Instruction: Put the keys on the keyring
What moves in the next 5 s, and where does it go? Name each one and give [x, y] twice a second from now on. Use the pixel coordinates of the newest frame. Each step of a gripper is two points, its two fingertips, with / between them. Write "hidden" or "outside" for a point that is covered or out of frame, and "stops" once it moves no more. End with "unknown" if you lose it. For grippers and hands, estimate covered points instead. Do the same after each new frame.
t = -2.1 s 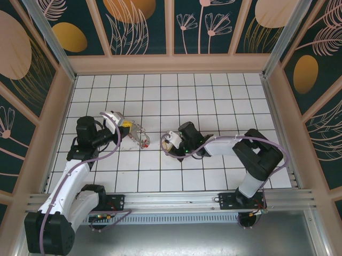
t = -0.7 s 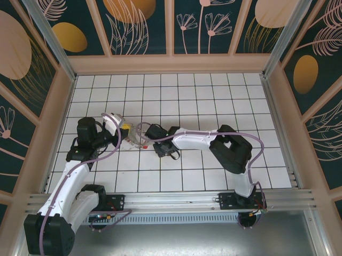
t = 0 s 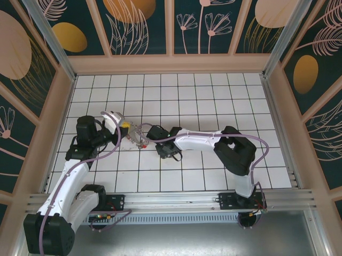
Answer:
metal keyring with red-tagged keys: [135, 135] [135, 135] [135, 135] [135, 135] [141, 138] [151, 142] [159, 137] [164, 138] [163, 135] stops
key with yellow tag: hidden hidden hidden hidden [171, 145] [174, 137] [170, 130] [169, 128] [168, 127] [167, 125] [167, 123]
robot's left gripper: [129, 125]/[129, 125] [129, 125]/[129, 125] [129, 125]/[129, 125] [129, 125]/[129, 125] [134, 128]/[135, 128] [146, 130]/[146, 130] [156, 126]/[156, 126] [161, 125]/[162, 125] stops
robot's right gripper: [165, 153]/[170, 151] [170, 156]/[174, 154] [171, 154]/[173, 153] [173, 151]/[173, 151] [178, 142]/[178, 142] [174, 137]/[174, 136] [169, 128]/[170, 128] [168, 128]/[168, 128] [167, 127]/[167, 127] [166, 124]/[166, 124] [166, 123]/[166, 123]

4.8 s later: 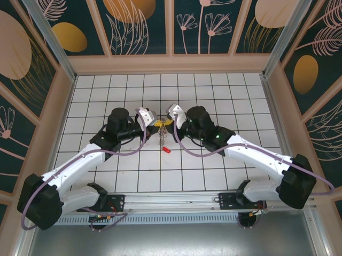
metal keyring with red-tagged keys: [162, 134] [166, 132] [168, 133] [170, 137] [172, 141] [172, 140] [172, 140] [172, 140] [173, 142] stops
key with yellow tag: [166, 125] [169, 121] [173, 124] [175, 129] [174, 133] [175, 134] [175, 135] [176, 137] stops
robot's left gripper: [162, 123]/[162, 124] [163, 120]/[163, 121] [166, 121]/[166, 121] [168, 123]/[168, 124] [170, 127]/[170, 128] [172, 130]/[172, 130] [173, 131]/[173, 131] [173, 130]/[173, 131] [171, 127]/[172, 134] [173, 130]/[173, 133] [174, 131]/[174, 134]
robot's right gripper: [166, 124]/[166, 124] [168, 121]/[168, 121] [171, 126]/[174, 122] [175, 127]/[178, 120] [175, 130]/[177, 124] [174, 131]/[175, 127] [174, 133]/[175, 128] [175, 132]/[175, 132] stops

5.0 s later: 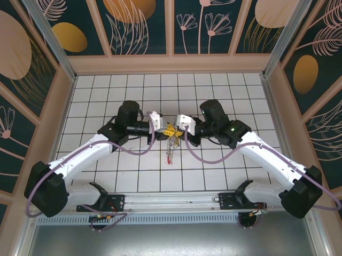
key with yellow tag: [176, 139] [177, 139] [178, 139] [178, 137] [180, 136] stops

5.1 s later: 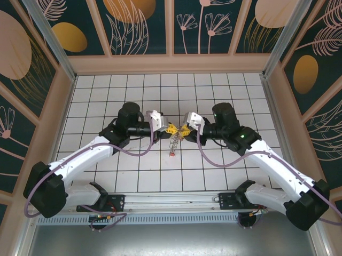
metal keyring with red-tagged keys: [175, 142] [178, 146] [175, 145] [176, 146] [178, 148] [180, 149] [184, 148] [181, 148] stops
robot's left gripper: [177, 131]/[177, 131] [178, 130]/[178, 131] [179, 130]/[179, 131] [181, 129]/[181, 130] [181, 132]/[181, 133] [181, 134]/[181, 135] [182, 136]/[182, 136] [179, 135]/[179, 136] stops

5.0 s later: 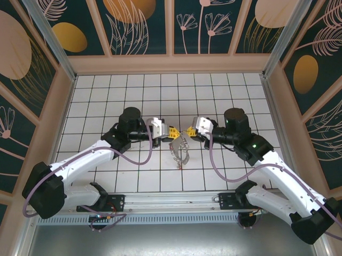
metal keyring with red-tagged keys: [180, 149] [181, 146] [178, 146] [173, 141] [179, 138] [176, 141] [175, 141] [176, 142] [174, 142] [170, 138] [167, 133]
key with yellow tag: [188, 133] [183, 133] [181, 131] [182, 118] [182, 113] [181, 115] [178, 117] [176, 119] [175, 121] [173, 119] [170, 116]
robot's left gripper: [179, 134]/[179, 135] [178, 126]/[179, 136] [155, 109]/[162, 121] [163, 104]/[170, 109] [171, 115]/[175, 121] [175, 116]/[176, 120] [177, 116]/[178, 118] [179, 115]/[179, 116] [180, 116]/[180, 116] [181, 116]/[181, 116] [175, 112]/[176, 113]
robot's right gripper: [188, 132]/[188, 132] [182, 132]/[182, 132] [180, 133]/[180, 133] [181, 124]/[181, 124] [181, 120]/[181, 120] [181, 123]/[181, 123] [178, 125]/[178, 125] [176, 126]/[176, 126] [176, 127]/[176, 127] [177, 127]/[176, 127] [185, 129]/[182, 126]

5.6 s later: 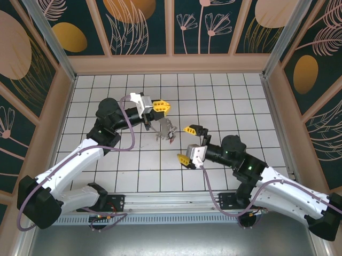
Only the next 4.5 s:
metal keyring with red-tagged keys: [163, 127] [159, 123] [159, 121] [129, 137] [146, 142] [163, 138] [174, 137] [178, 136] stops
key with yellow tag: [167, 113] [165, 106] [159, 108] [140, 116] [161, 130] [182, 127] [197, 134] [203, 138] stops
robot's left gripper: [169, 105]/[169, 106] [167, 97]/[167, 98] [161, 101]/[161, 102] [140, 110]/[141, 110] [162, 128]/[162, 129] [183, 125]/[183, 126] [201, 129]/[201, 129] [201, 124]/[206, 133] [148, 97]/[164, 107] [98, 121]/[118, 119]
robot's right gripper: [178, 154]/[184, 131] [182, 152]/[194, 130] [181, 149]/[193, 129] [180, 147]/[193, 128] [184, 144]/[198, 127] [191, 142]/[207, 128] [202, 137]/[221, 128] [207, 135]/[227, 128] [220, 121]/[243, 118] [238, 122]/[258, 124]

